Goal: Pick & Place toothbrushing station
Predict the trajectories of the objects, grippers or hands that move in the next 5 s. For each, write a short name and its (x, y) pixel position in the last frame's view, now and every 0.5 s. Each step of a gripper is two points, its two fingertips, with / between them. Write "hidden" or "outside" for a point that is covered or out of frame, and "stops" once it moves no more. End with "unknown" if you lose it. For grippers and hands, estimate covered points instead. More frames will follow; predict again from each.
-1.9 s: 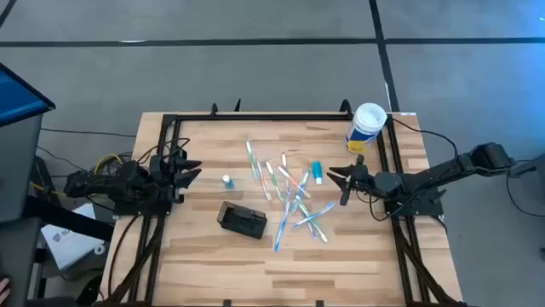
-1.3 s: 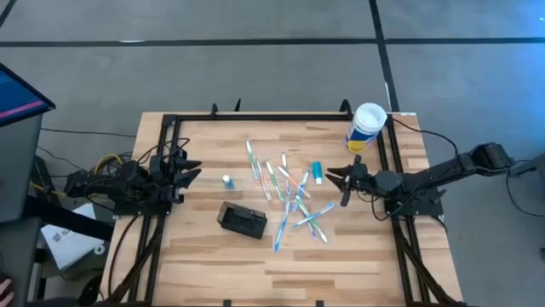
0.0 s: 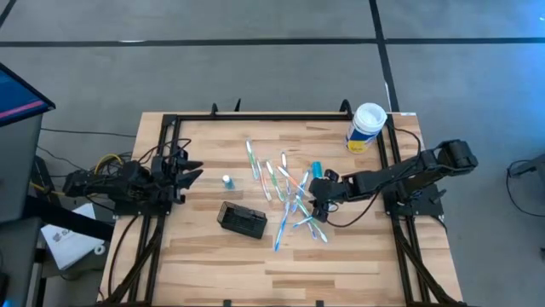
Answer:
orange and white toothbrush: (294, 182) (294, 182) (294, 182) (295, 182) (299, 183) (296, 186) (294, 191) (294, 191) (294, 191) (293, 191) (276, 192)
robot's left gripper: (204, 164)/(204, 170) (205, 165)/(205, 171) (205, 165)/(205, 171) (206, 165)/(206, 171) (215, 172)/(214, 178) (242, 174)/(242, 180) (275, 175)/(275, 185) (291, 183)/(291, 195) (300, 186)/(300, 197) (300, 191)/(300, 192) (295, 190)/(295, 190)
robot's right gripper: (309, 202)/(313, 192) (309, 203)/(312, 196) (312, 199)/(312, 199) (310, 194)/(310, 194) (305, 180)/(305, 180) (301, 177)/(301, 177) (300, 184)/(300, 184) stops

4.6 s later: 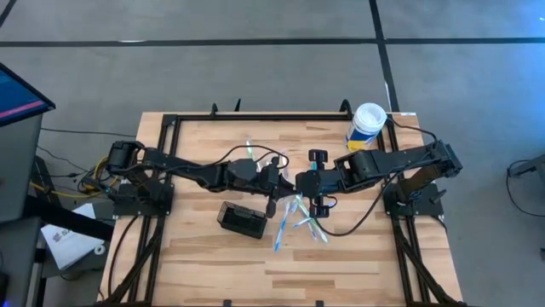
orange and white toothbrush: (293, 191) (272, 192) (252, 193) (231, 205) (228, 209) (224, 210) (221, 210) (224, 212) (226, 214) stops
robot's left gripper: (300, 192)/(300, 192) (291, 187)/(291, 188) (260, 189)/(260, 189) (238, 202)/(238, 202) (236, 203)/(236, 203) (233, 206)/(233, 206) (227, 205)/(227, 205) (230, 209)/(230, 209) (233, 212)/(233, 212) (234, 210)/(234, 214) (234, 206)/(234, 216)

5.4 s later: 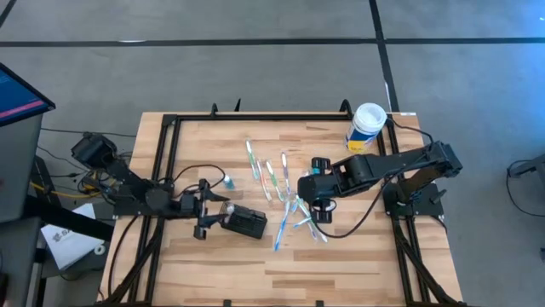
blue and white toothbrush: (314, 215) (314, 215) (314, 215) (314, 215) (314, 215) (314, 215) (313, 211) (310, 208) (306, 201) (301, 191) (289, 190)
green and white toothbrush: (312, 219) (312, 219) (312, 219) (312, 219) (312, 219) (312, 219) (312, 219) (314, 219) (318, 219) (323, 217) (323, 217)
robot's left gripper: (229, 201)/(229, 215) (223, 195)/(221, 209) (223, 196)/(222, 210) (223, 197)/(222, 210) (223, 197)/(222, 210) (223, 197)/(222, 210) (223, 197)/(222, 210) (223, 195)/(221, 208) (223, 191)/(221, 205) (234, 183)/(233, 197) (252, 177)/(252, 190)
robot's right gripper: (307, 197)/(307, 191) (319, 203)/(319, 197) (323, 211)/(323, 205) (325, 216)/(325, 208) (323, 215)/(322, 205) (324, 216)/(323, 209) (324, 212)/(324, 211) (324, 202)/(324, 202) (316, 196)/(316, 196) (306, 186)/(306, 186) (292, 183)/(292, 183)

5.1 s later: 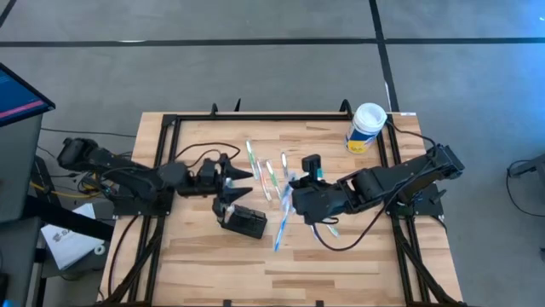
blue and white toothbrush: (287, 190) (282, 188) (282, 188) (282, 188) (278, 187) (257, 186) (239, 203) (233, 213) (230, 213) (226, 213) (223, 211)
robot's left gripper: (254, 176)/(253, 189) (278, 182)/(276, 195) (287, 178)/(285, 189) (286, 183)/(286, 184) (283, 183)/(283, 183) (262, 182)/(262, 182) (241, 198)/(241, 198) (236, 209)/(236, 209) (232, 210)/(232, 210) (227, 208)/(227, 208) (225, 206)/(225, 207)
robot's right gripper: (289, 182)/(289, 182) (284, 181)/(284, 181) (284, 182)/(284, 182) (284, 184)/(284, 184) (284, 189)/(284, 186) stops

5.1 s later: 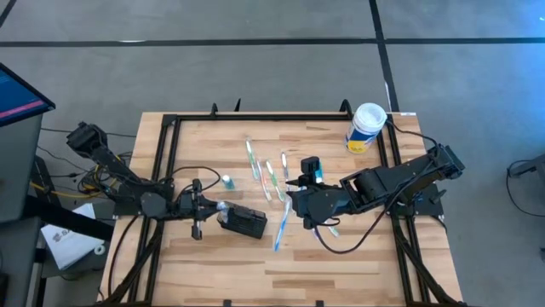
robot's left gripper: (225, 206)/(225, 206) (228, 210)/(228, 210) (228, 212)/(228, 213) (229, 213)/(229, 215) (228, 215)/(228, 222) (227, 214)/(226, 222) (223, 209)/(222, 216) (224, 203)/(224, 210) (225, 204)/(225, 211) (230, 203)/(230, 210) (232, 202)/(233, 209)
robot's right gripper: (287, 191)/(286, 183) (286, 189)/(286, 181) (286, 189)/(286, 181) (286, 189)/(286, 181) (291, 188)/(291, 180) (298, 195)/(299, 186) (311, 206)/(312, 199) (322, 220)/(323, 214) (325, 225)/(327, 219) (327, 228)/(330, 223) (332, 229)/(334, 225)

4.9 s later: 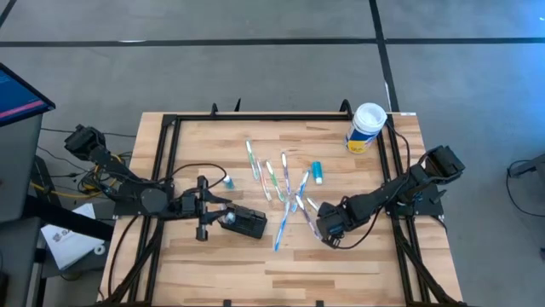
green and white toothbrush: (324, 217) (323, 212) (319, 207) (308, 197) (297, 189) (283, 186) (269, 183) (262, 178) stops
robot's left gripper: (232, 203)/(232, 210) (233, 201)/(233, 208) (239, 196)/(238, 203) (251, 190)/(252, 197) (272, 191)/(273, 198) (270, 192)/(270, 196) (268, 187)/(268, 190) (267, 184)/(267, 186) stops
robot's right gripper: (331, 229)/(334, 224) (333, 224)/(333, 224) (332, 211)/(332, 211) (323, 204)/(323, 204) (309, 198)/(309, 198) (288, 196)/(288, 196) (278, 192)/(278, 192) (270, 191)/(270, 191) stops

